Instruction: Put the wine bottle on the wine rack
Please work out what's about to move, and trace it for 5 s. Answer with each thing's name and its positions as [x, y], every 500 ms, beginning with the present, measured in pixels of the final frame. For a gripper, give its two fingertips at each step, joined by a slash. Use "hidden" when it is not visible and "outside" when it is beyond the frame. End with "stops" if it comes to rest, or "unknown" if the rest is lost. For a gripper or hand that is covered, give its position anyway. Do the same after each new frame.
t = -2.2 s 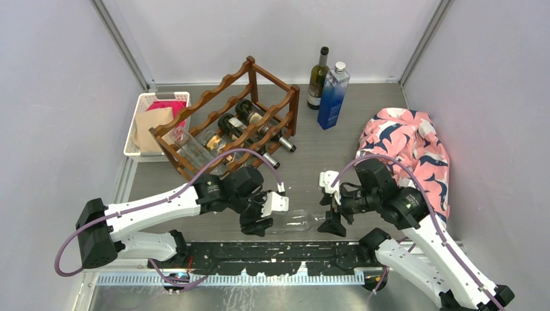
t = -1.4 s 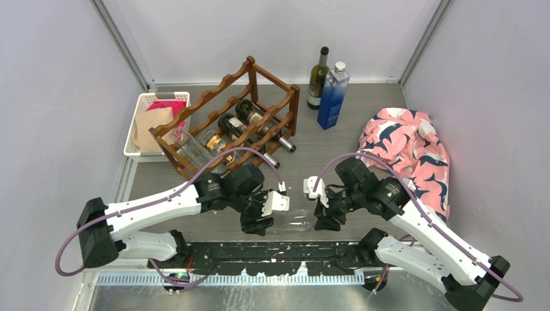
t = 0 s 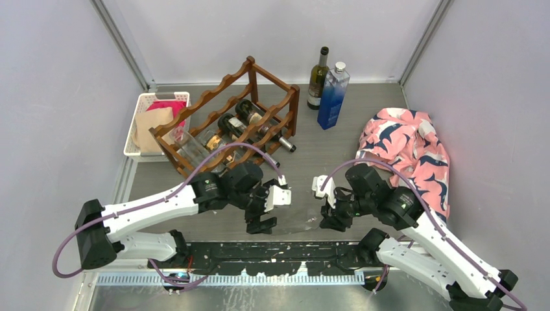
clear glass bottle: [290, 222] [293, 209] [287, 193] [279, 175] [274, 165] [269, 162] [266, 160] [264, 159] [260, 158] [253, 158] [244, 155]
robot's left gripper: [273, 208]/[272, 232] [283, 181]/[286, 208] [260, 139]/[272, 164] [241, 109]/[260, 128] [236, 100]/[256, 117] [232, 105]/[253, 122] [228, 107]/[249, 125] [225, 109]/[247, 125] [221, 108]/[243, 124] [218, 107]/[241, 123] [215, 106]/[239, 122]
robot's right gripper: [320, 225]/[322, 216] [323, 219]/[325, 210] [313, 203]/[317, 194] [304, 191]/[309, 182] [298, 185]/[304, 177] [294, 181]/[300, 173] [290, 181]/[296, 173] [287, 179]/[292, 171] [283, 179]/[288, 172] [275, 178]/[281, 171] [266, 176]/[272, 169]

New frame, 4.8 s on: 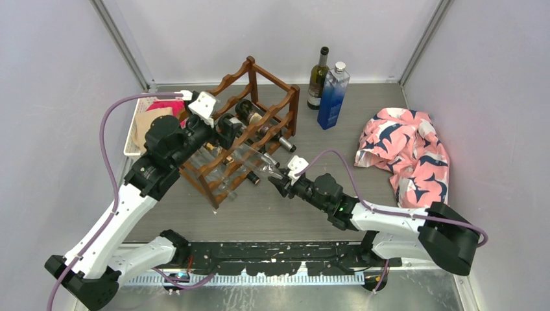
clear glass bottle: [248, 157] [239, 152] [234, 147] [229, 143] [223, 140] [218, 137] stops
robot's right gripper: [269, 177]/[275, 170] [261, 174]/[267, 167] [256, 169]/[262, 162] [246, 163]/[252, 156] [240, 160]/[246, 153] [236, 157]/[242, 150] [235, 156]/[241, 149] [235, 155]/[243, 147] [233, 155]/[244, 145] [237, 161]/[249, 149] [243, 164]/[256, 151]

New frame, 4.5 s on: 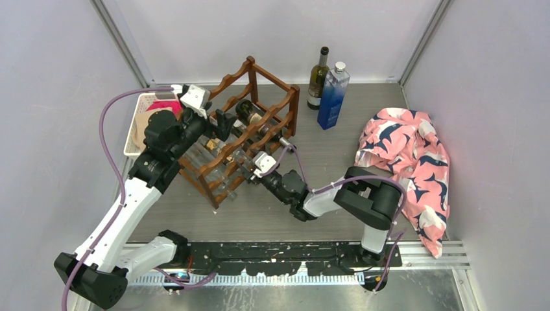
blue square bottle: [333, 97] [333, 97] [333, 97] [333, 97] [333, 97] [333, 97] [332, 97] [332, 98] [334, 103] [333, 136] [322, 163]
robot's left gripper: [212, 103]/[236, 115] [213, 103]/[236, 115] [213, 103]/[236, 115] [213, 103]/[236, 115] [213, 103]/[236, 115] [214, 104]/[237, 115] [214, 104]/[237, 116] [214, 104]/[237, 116] [218, 105]/[240, 118] [248, 118]/[263, 135] [286, 178]/[292, 210]
robot's right gripper: [237, 161]/[249, 149] [244, 165]/[256, 151] [257, 166]/[271, 152] [277, 160]/[301, 144] [333, 108]/[361, 110] [328, 77]/[355, 80] [332, 74]/[358, 77] [325, 81]/[349, 80] [330, 90]/[347, 89] [339, 120]/[356, 123] [332, 146]/[346, 150]

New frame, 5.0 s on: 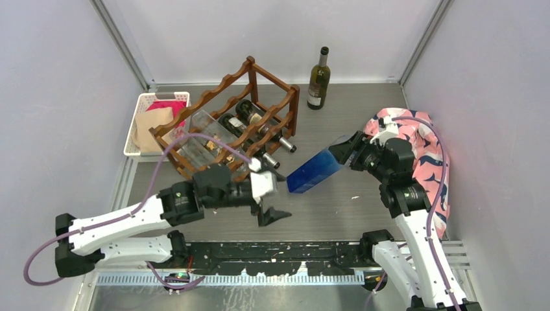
blue square bottle: [321, 165] [319, 177] [316, 179] [313, 178] [309, 178] [307, 178] [299, 187] [297, 189] [288, 200] [273, 216] [272, 225]
robot's left gripper: [287, 180]/[292, 212] [286, 184]/[293, 215] [286, 188]/[291, 219] [290, 182]/[297, 211] [288, 177]/[295, 205] [286, 180]/[294, 207] [289, 185]/[297, 207] [290, 186]/[297, 203] [281, 198]/[287, 214] [265, 211]/[268, 228] [259, 223]/[258, 241]
robot's right gripper: [331, 147]/[345, 150] [330, 159]/[343, 162] [325, 169]/[336, 171] [320, 165]/[329, 167] [317, 164]/[326, 166] [317, 162]/[325, 163] [314, 168]/[321, 170] [314, 168]/[320, 171] [312, 177]/[321, 180] [316, 183]/[330, 178] [311, 203]/[320, 185]

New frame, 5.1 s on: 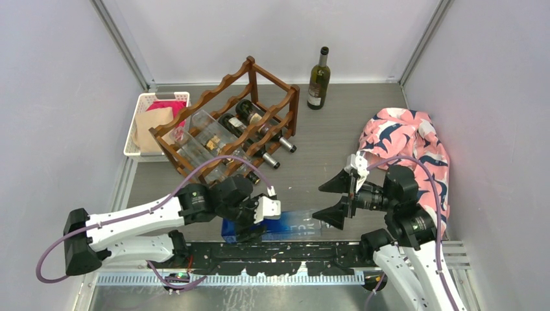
blue square bottle: [273, 226] [274, 224] [274, 224] [275, 223] [285, 219] [294, 214] [300, 201] [298, 181] [292, 164] [289, 157] [288, 155]
robot's left gripper: [262, 222]/[262, 240] [263, 221]/[263, 238] [264, 222]/[264, 239] [265, 221]/[265, 239] [271, 216]/[270, 237] [274, 194]/[277, 224] [257, 138]/[272, 169] [232, 116]/[253, 138] [226, 120]/[248, 141] stops
robot's right gripper: [313, 213]/[318, 188] [310, 228]/[310, 201] [306, 235]/[304, 209] [306, 232]/[305, 212] [310, 232]/[310, 213] [319, 232]/[323, 214] [323, 222]/[331, 205] [320, 202]/[331, 187] [314, 188]/[326, 173] [309, 181]/[321, 167] [309, 181]/[322, 166]

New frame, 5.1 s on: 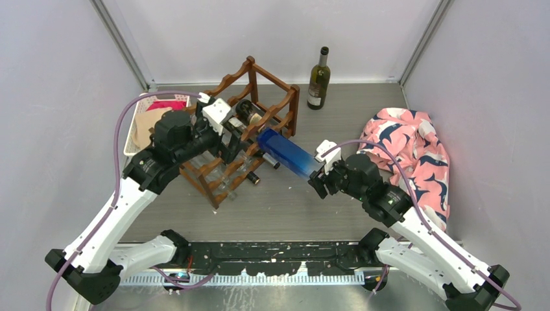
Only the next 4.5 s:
blue square bottle: [288, 155] [281, 148] [265, 132] [252, 126] [241, 120] stops
robot's right gripper: [309, 180]/[322, 166] [302, 172]/[314, 158] [285, 158]/[297, 145] [272, 151]/[284, 138] [262, 143]/[273, 130] [258, 139]/[270, 127] [255, 137]/[267, 125] [255, 137]/[267, 125] [252, 133]/[267, 120] [254, 133]/[271, 118]

